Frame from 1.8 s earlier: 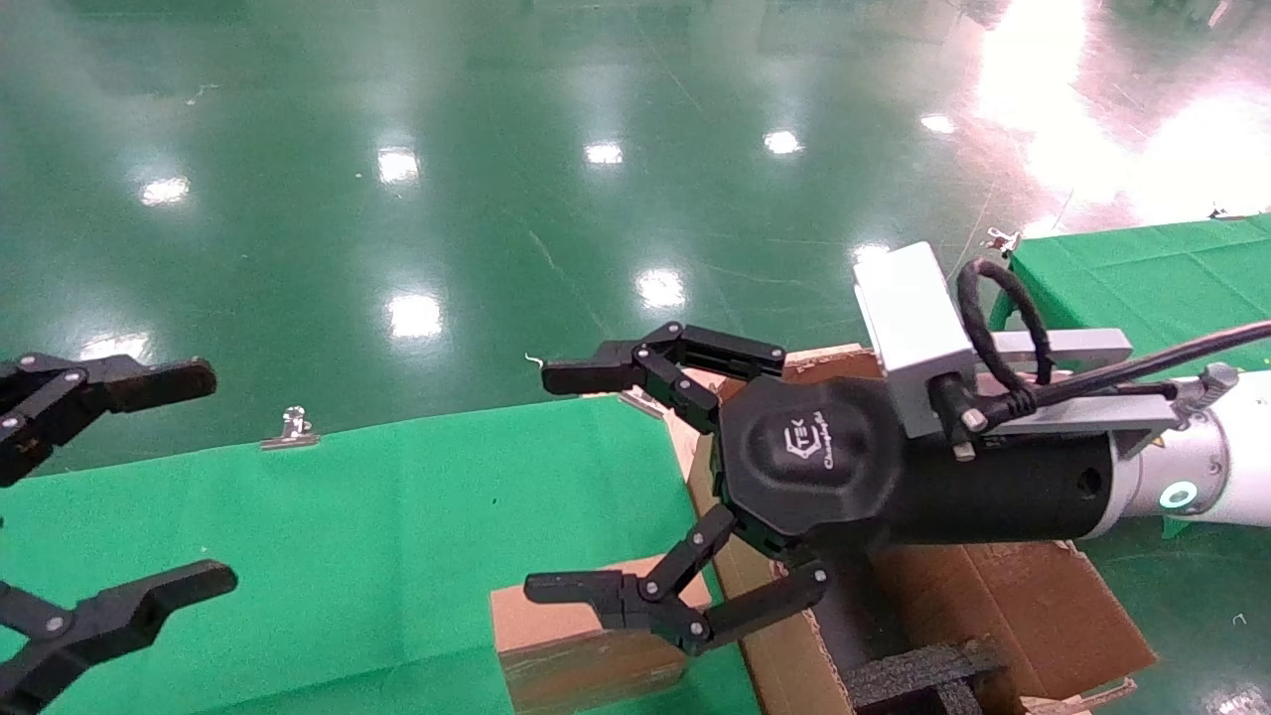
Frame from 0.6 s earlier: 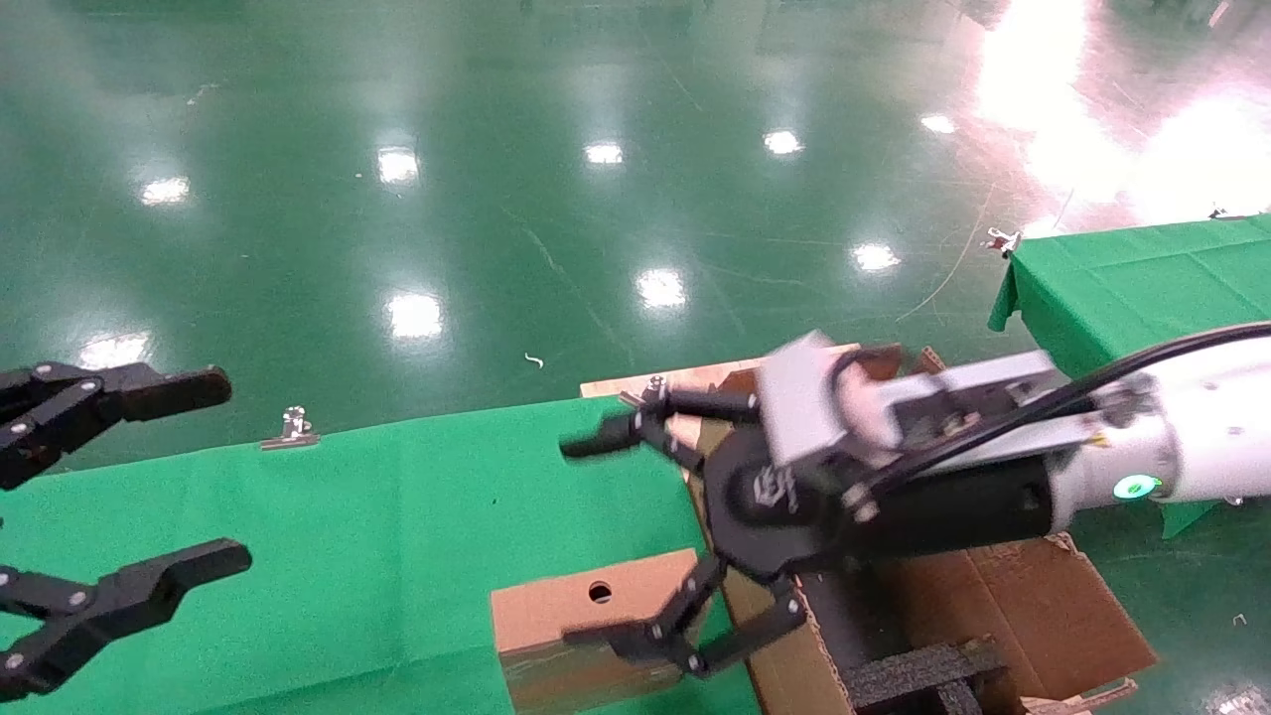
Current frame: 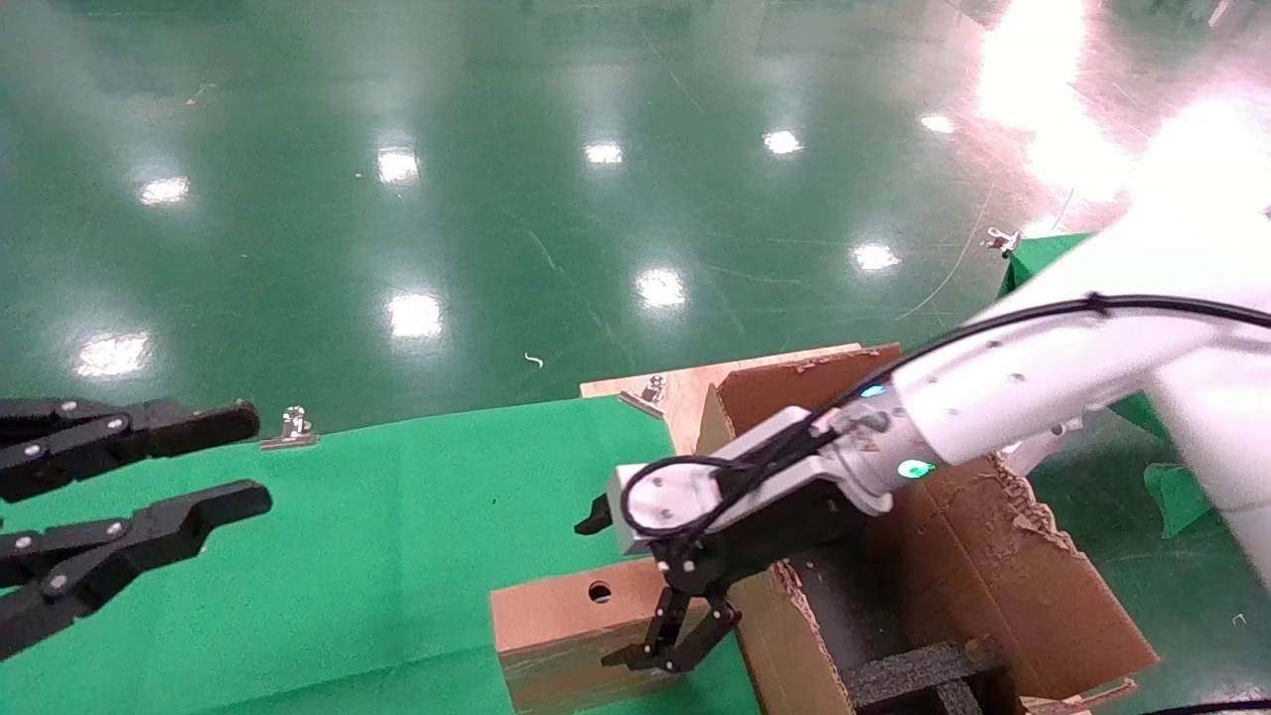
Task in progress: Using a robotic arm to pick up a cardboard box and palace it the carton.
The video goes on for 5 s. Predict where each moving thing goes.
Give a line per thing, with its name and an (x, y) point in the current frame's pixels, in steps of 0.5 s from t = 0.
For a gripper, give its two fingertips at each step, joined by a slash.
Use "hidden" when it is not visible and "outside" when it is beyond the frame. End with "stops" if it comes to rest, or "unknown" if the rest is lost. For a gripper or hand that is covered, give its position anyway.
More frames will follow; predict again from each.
small brown cardboard box: (600, 636) (600, 636) (598, 638) (596, 640) (597, 607) (614, 437) (673, 305) (880, 350) (985, 446) (987, 471) (988, 496)
robot's left gripper: (105, 528)/(94, 443) (110, 494)/(107, 469) (110, 495)/(106, 467) (103, 532)/(91, 440) (78, 578)/(61, 415) (65, 596)/(47, 407) stops
robot's right gripper: (610, 652)/(585, 548) (641, 652)/(603, 562) (647, 648)/(607, 562) (638, 643)/(607, 574) (621, 625)/(606, 589) (605, 459)/(600, 433) (708, 304)/(706, 278) (917, 350)/(920, 326) (1005, 421)/(1008, 398) (1023, 421)/(1033, 403) (1015, 454)/(1031, 447)

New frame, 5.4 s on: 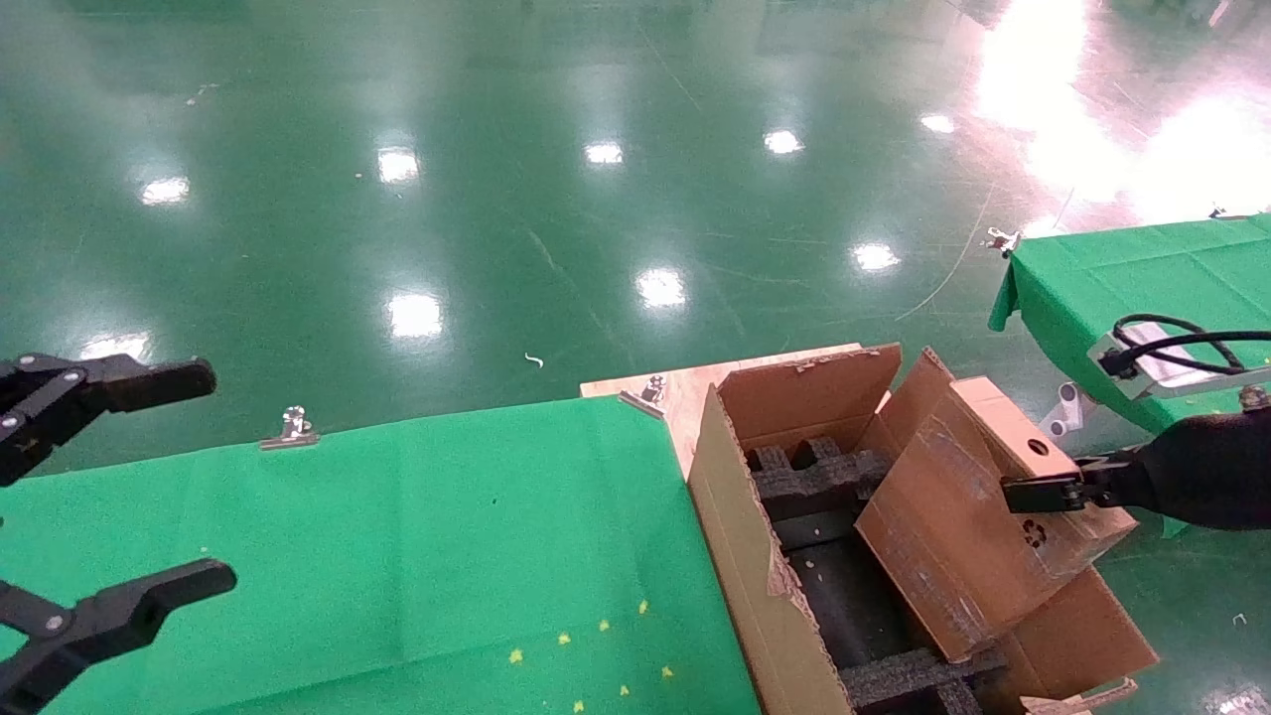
small brown cardboard box: (989, 516) (1001, 505) (979, 503) (954, 514) (943, 534) (937, 556) (927, 564) (917, 568) (908, 573) stops
robot's right gripper: (1011, 475)/(1028, 470) (1021, 469)/(1038, 466) (993, 469)/(1009, 465) (963, 484)/(978, 481) (941, 515)/(956, 511) (932, 551)/(946, 548) (931, 563)/(944, 560) (927, 560)/(947, 555) (919, 544)/(960, 534) (866, 426)/(927, 412) (728, 338)/(791, 335)

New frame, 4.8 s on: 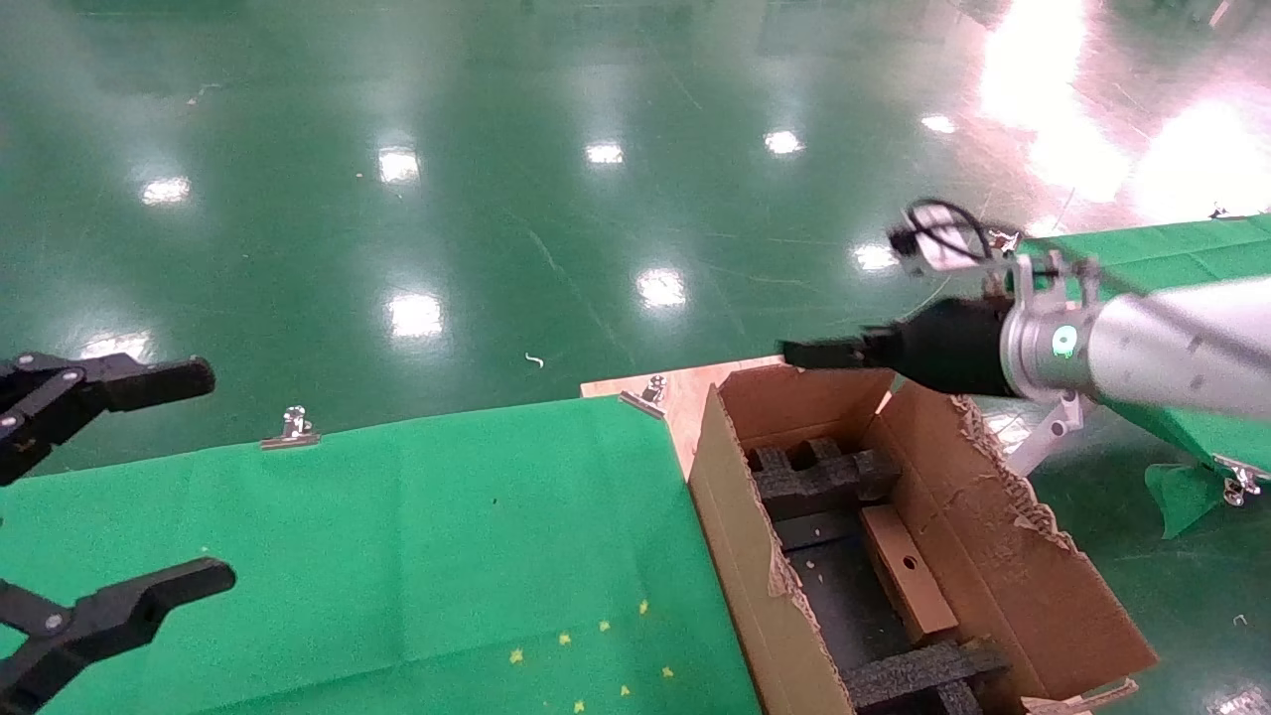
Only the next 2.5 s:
robot's right gripper: (779, 361)/(842, 352) (707, 336)/(768, 334) (658, 383)/(715, 361) (599, 440)/(645, 387) (553, 500)/(583, 403) (533, 562)/(543, 407)

